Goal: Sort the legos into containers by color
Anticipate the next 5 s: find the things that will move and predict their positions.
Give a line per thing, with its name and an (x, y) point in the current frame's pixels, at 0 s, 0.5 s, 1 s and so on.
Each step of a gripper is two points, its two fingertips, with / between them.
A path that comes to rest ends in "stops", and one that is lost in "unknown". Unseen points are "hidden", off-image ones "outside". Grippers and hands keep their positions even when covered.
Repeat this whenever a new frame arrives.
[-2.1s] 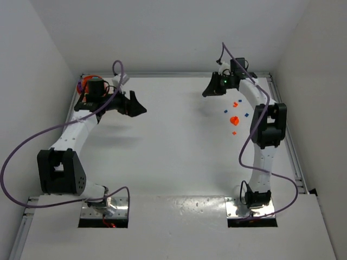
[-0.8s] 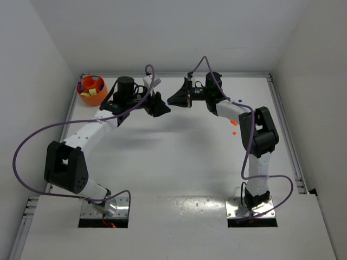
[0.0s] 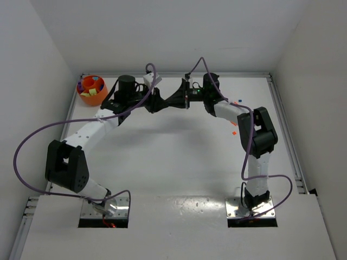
robot's left gripper: (166, 103)/(168, 104) (159, 102)/(160, 103) (115, 78)/(117, 78) (102, 80)/(103, 80) (98, 80)/(100, 80) (97, 82)/(98, 81) (95, 83)/(102, 81) (97, 81)/(104, 80) (103, 78)/(110, 77) (118, 76)/(134, 81) (123, 83)/(137, 88)
robot's right gripper: (165, 103)/(166, 104) (173, 96)/(174, 101) (196, 87)/(200, 90) (200, 92)/(204, 94) (199, 92)/(205, 95) (199, 93)/(207, 97) (199, 94)/(207, 98) (198, 96)/(206, 100) (203, 99)/(209, 101) (225, 106)/(231, 105) (227, 111)/(232, 108)

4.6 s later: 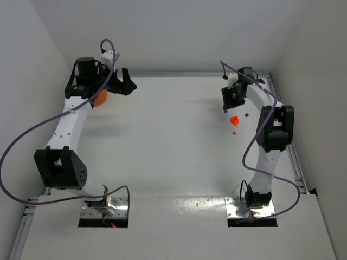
small blue lego: (226, 112) (226, 112) (226, 112) (226, 112) (226, 112) hidden hidden hidden hidden (195, 127) (194, 122)
robot's left gripper: (120, 81)/(135, 86) (123, 84)/(138, 88) (124, 85)/(138, 89) (125, 86)/(139, 89) (125, 86)/(139, 89) (125, 86)/(139, 89) (125, 86)/(139, 88) (124, 88)/(138, 90) (129, 98)/(141, 102) (160, 115)/(164, 119) (180, 132)/(183, 138)
robot's right gripper: (225, 109)/(231, 107) (227, 109)/(232, 106) (226, 110)/(231, 108) (226, 111)/(230, 109) (224, 111)/(229, 109) (224, 112)/(228, 110) (224, 113)/(228, 111) (224, 112)/(227, 111) (216, 118)/(217, 118) (195, 125)/(195, 126) (193, 121)/(193, 122)

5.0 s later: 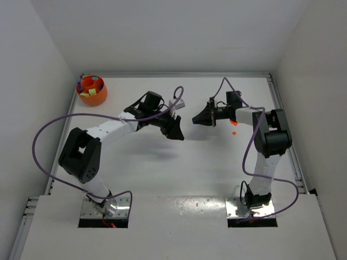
robot's left gripper: (180, 132)/(183, 138) (182, 121)/(187, 127) (185, 119)/(189, 123) (188, 121)/(189, 122) (175, 114)/(176, 114) (120, 86)/(122, 86) (106, 87)/(108, 87) (98, 80)/(99, 80) (96, 82)/(99, 82) (93, 81)/(100, 81) (106, 83)/(114, 83)
robot's right gripper: (193, 121)/(193, 122) (190, 120)/(190, 122) (188, 122)/(188, 123) (187, 121)/(187, 123) (190, 117)/(190, 123) (200, 95)/(204, 99) (203, 106)/(207, 110) (202, 107)/(207, 111) (202, 107)/(206, 111) (201, 107)/(206, 111) (212, 110)/(217, 111)

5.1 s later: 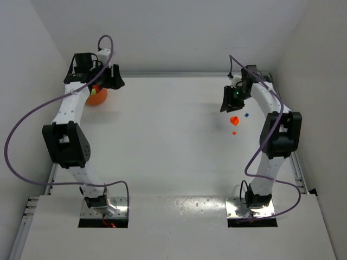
small blue lego: (247, 115) (247, 115) (247, 115) hidden hidden hidden hidden (183, 114) (182, 119) (181, 120) hidden
robot's left gripper: (115, 81)/(125, 84) (134, 90)/(144, 98) (136, 91)/(146, 99) (137, 93)/(147, 100) (137, 92)/(147, 99) (137, 99)/(148, 105) (149, 102)/(157, 110) (166, 116)/(170, 117) (175, 116)/(179, 119) (176, 115)/(180, 119) (180, 119)/(181, 120)
robot's right gripper: (223, 111)/(227, 111) (246, 110)/(255, 107) (248, 114)/(254, 111) (246, 117)/(252, 113) (247, 116)/(250, 114) (235, 116)/(236, 116) (187, 114)/(188, 116) (184, 113)/(184, 115) (180, 119)/(181, 121) stops

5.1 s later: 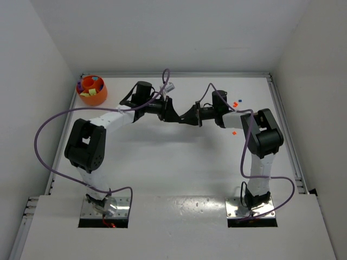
robot's left gripper: (180, 119)/(181, 120) (166, 112)/(168, 113) (108, 73)/(110, 74) (101, 85)/(104, 85) (97, 82)/(100, 83) (95, 82)/(101, 82) (93, 80)/(100, 80) (111, 72)/(123, 76) (128, 85)/(141, 90) stops
robot's right gripper: (178, 120)/(179, 121) (184, 109)/(184, 117) (191, 98)/(193, 104) (194, 103)/(196, 108) (194, 103)/(196, 108) (194, 103)/(196, 108) (194, 103)/(196, 108) (223, 80)/(228, 79) (239, 101)/(245, 101) stops

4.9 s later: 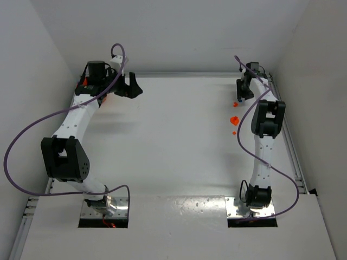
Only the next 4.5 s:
small blue lego: (240, 101) (240, 101) (240, 101) hidden (196, 113) (192, 113) (189, 116) hidden hidden hidden
robot's left gripper: (128, 86)/(142, 91) (128, 86)/(142, 91) (128, 86)/(142, 91) (138, 94)/(148, 102) (168, 107)/(172, 113) (177, 114)/(181, 118) (184, 113)/(188, 116) (188, 116)/(190, 118) (188, 116)/(189, 117) (147, 95)/(148, 96)
robot's right gripper: (240, 99)/(246, 99) (241, 100)/(245, 100) (241, 100)/(242, 100) (225, 95)/(227, 96) (196, 112)/(196, 113) (191, 112)/(191, 114) (189, 115)/(189, 116) (187, 116)/(187, 117) (187, 115)/(188, 118) (196, 99)/(198, 105)

